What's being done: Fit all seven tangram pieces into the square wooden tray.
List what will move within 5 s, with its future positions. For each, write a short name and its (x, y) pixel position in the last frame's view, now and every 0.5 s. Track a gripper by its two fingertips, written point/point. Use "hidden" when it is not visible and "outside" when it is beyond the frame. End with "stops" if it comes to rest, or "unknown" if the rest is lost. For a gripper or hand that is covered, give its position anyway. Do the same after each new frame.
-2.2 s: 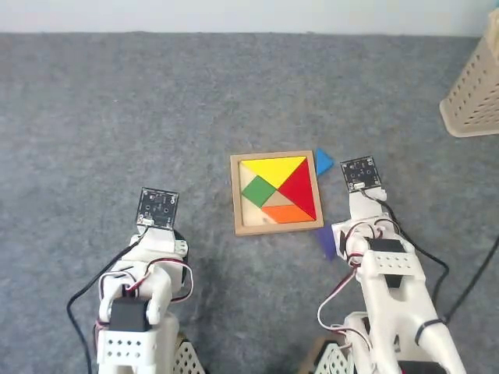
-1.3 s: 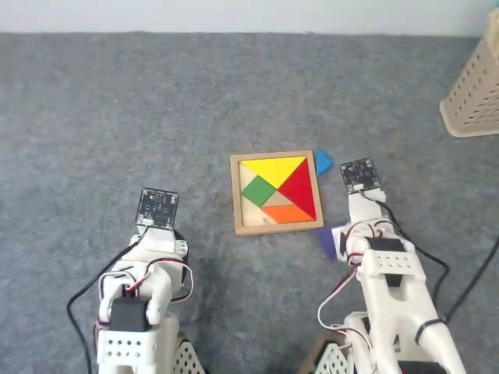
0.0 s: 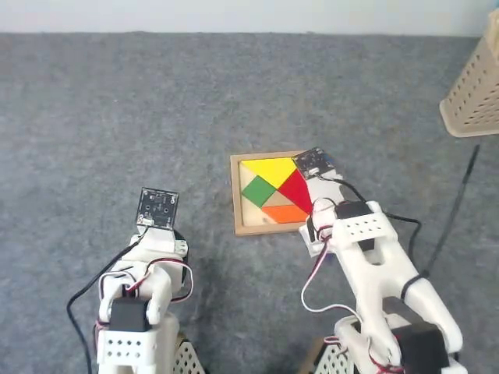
purple triangle piece: (331, 239) (333, 240) (337, 242) (340, 244) (342, 245) hidden hidden hidden hidden hidden hidden
right gripper: (320, 245)/(349, 233) (324, 245)/(354, 235) (327, 245)/(355, 237) (329, 245)/(356, 239) (330, 245)/(356, 238) (329, 246)/(353, 236) (331, 247)/(352, 238) (326, 240)/(348, 230) (276, 225)/(296, 211) (257, 220)/(276, 205) (249, 218)/(267, 203)

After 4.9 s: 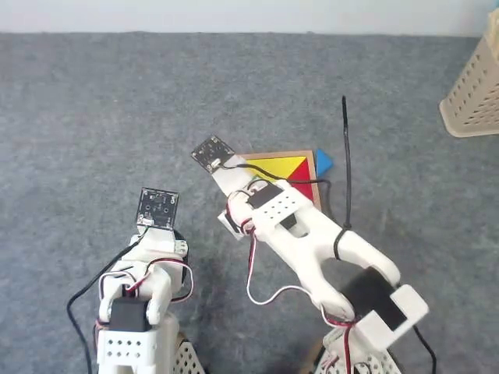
right gripper: (249, 218)/(267, 203) (249, 219)/(267, 203) (250, 216)/(268, 200) (251, 211)/(269, 196) (250, 210)/(268, 194) (247, 201)/(262, 187) (250, 195)/(263, 184) (257, 192)/(269, 182) (323, 174)/(337, 169) (324, 171)/(344, 161) (326, 169)/(347, 158)

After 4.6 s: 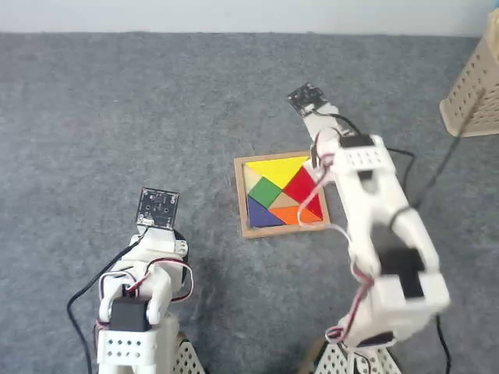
blue triangle piece: hidden (331, 160) hidden hidden hidden (348, 175) (352, 187) (347, 190) (349, 193) (351, 194) hidden
right gripper: (320, 171)/(342, 160) (328, 169)/(349, 157) (325, 166)/(346, 155) (322, 162)/(343, 151) (328, 164)/(348, 153) (342, 178)/(361, 168) (345, 191)/(364, 182) (339, 194)/(359, 186) (341, 195)/(359, 188) (318, 191)/(334, 185) (261, 187)/(277, 178)

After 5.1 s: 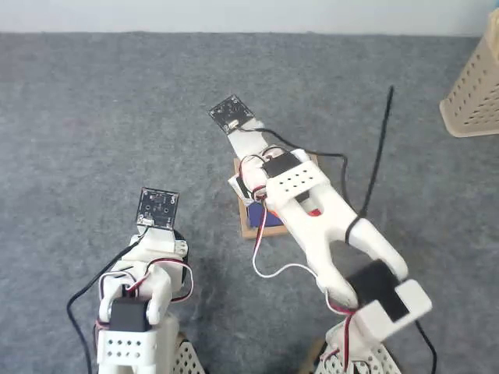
right gripper: (252, 187)/(267, 178) (249, 189)/(264, 179) (248, 184)/(263, 175) (248, 182)/(263, 174) (247, 180)/(263, 172) (248, 177)/(265, 170) (253, 171)/(271, 163) (280, 192)/(296, 185) (306, 224)/(318, 219) (316, 237)/(324, 233) (320, 241)/(327, 237)

